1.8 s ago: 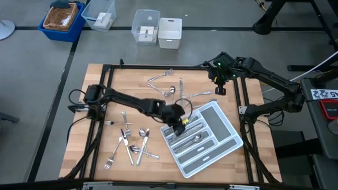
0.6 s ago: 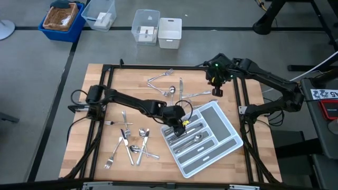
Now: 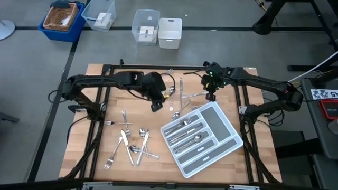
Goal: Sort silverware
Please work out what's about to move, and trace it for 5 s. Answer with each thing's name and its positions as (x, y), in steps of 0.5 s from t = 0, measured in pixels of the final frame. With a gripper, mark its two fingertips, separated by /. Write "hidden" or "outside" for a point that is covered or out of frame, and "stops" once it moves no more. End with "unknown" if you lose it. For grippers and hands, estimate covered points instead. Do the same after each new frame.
robot's left gripper: (163, 98)/(164, 101) (161, 83)/(162, 86) (152, 77)/(154, 79) stops
robot's right gripper: (203, 89)/(204, 89) (200, 92)/(200, 90) (184, 89)/(187, 88) (182, 93)/(185, 92) (182, 91)/(185, 91) (181, 91)/(184, 91) (180, 94)/(183, 94) (179, 91)/(182, 90) (182, 92)/(186, 92) stops

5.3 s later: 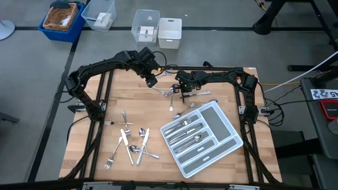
silver table knife: (181, 90) (180, 90) (181, 90) (182, 90) (182, 90) (182, 90) (183, 90) (184, 90) (185, 91) (185, 91) (188, 90)

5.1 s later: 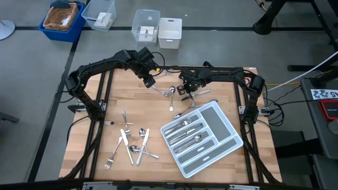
silver table knife: (189, 90) (191, 90) (191, 111) (189, 124) (185, 133) (181, 139) (180, 137) (183, 137) (184, 136) stops
robot's left gripper: (150, 79)/(152, 81) (148, 69)/(150, 71) (144, 62)/(146, 65) (146, 56)/(147, 59) (146, 57)/(147, 59) (145, 57)/(147, 59) (149, 59)/(150, 62) (151, 61)/(152, 64) stops
robot's right gripper: (187, 91)/(188, 91) (191, 93)/(192, 93) (191, 109)/(192, 109) (189, 135)/(190, 136) (189, 140)/(190, 140) (180, 137)/(181, 138) (181, 135)/(182, 136) (181, 134)/(182, 134) (181, 131)/(182, 131) (179, 130)/(183, 133) (180, 131)/(184, 133)

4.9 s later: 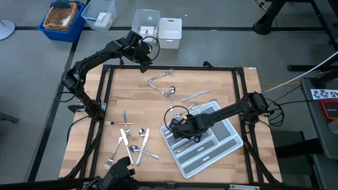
silver fork: (158, 90) (158, 90) (158, 90) (158, 90) (158, 91) (158, 93) (161, 98) (170, 113) (178, 126) stops
robot's left gripper: (151, 61)/(152, 64) (150, 64)/(150, 66) (158, 78)/(157, 81) (160, 89)/(159, 92) (161, 90)/(160, 92) (161, 91)/(161, 92) (166, 98)/(166, 98) (186, 118)/(186, 118) (183, 122)/(184, 123) (184, 121)/(185, 123) (171, 105)/(173, 108)
robot's right gripper: (178, 131)/(182, 134) (187, 122)/(192, 124) (189, 104)/(195, 104) (192, 92)/(197, 90) (196, 85)/(201, 82) (209, 68)/(213, 64) (219, 54)/(223, 50) (216, 51)/(219, 49) (208, 66)/(211, 65) (198, 75)/(201, 74) (183, 79)/(187, 78)

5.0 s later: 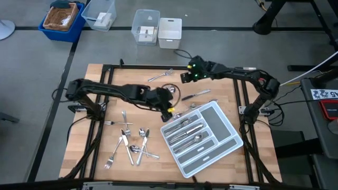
silver spoon: (172, 98) (172, 98) (172, 98) (172, 98) (172, 97) (172, 97) (174, 97) (179, 105) (185, 120) (191, 134) (197, 144)
robot's left gripper: (171, 105)/(173, 108) (152, 90)/(153, 93) (144, 81)/(145, 84) (144, 81)/(145, 84) (144, 82)/(145, 84) (144, 82)/(145, 84) (143, 83)/(144, 86) (145, 88)/(145, 90) (148, 92)/(148, 95) (150, 94)/(150, 97) (162, 105)/(162, 108)
robot's right gripper: (183, 79)/(187, 78) (174, 93)/(178, 93) (171, 97)/(175, 97) (170, 94)/(174, 94) (173, 92)/(174, 93) (173, 94)/(173, 94) (175, 90)/(175, 90) (177, 98)/(177, 98) (184, 114)/(184, 114) (191, 126)/(191, 126) (196, 139)/(196, 139)

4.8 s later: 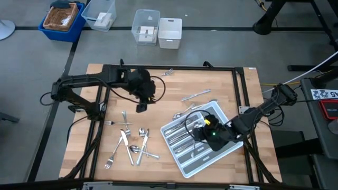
silver spoon: (195, 141) (200, 148) (197, 150) (193, 148) (189, 146) stops
robot's left gripper: (155, 100)/(155, 103) (166, 114)/(166, 117) (163, 118)/(163, 121) (163, 118)/(163, 121) (163, 119)/(163, 121) (162, 123)/(162, 126) (166, 124)/(166, 127) (174, 136)/(174, 138) (177, 144)/(177, 148) (180, 136)/(180, 141) (180, 136)/(180, 141)
robot's right gripper: (194, 133)/(194, 133) (199, 142)/(200, 142) (197, 143)/(198, 143) (191, 143)/(191, 143) (189, 141)/(190, 141) (186, 138)/(186, 138) (189, 136)/(189, 136) (191, 133)/(192, 133) (191, 130)/(191, 130) (188, 125)/(188, 125) (185, 123)/(185, 123)

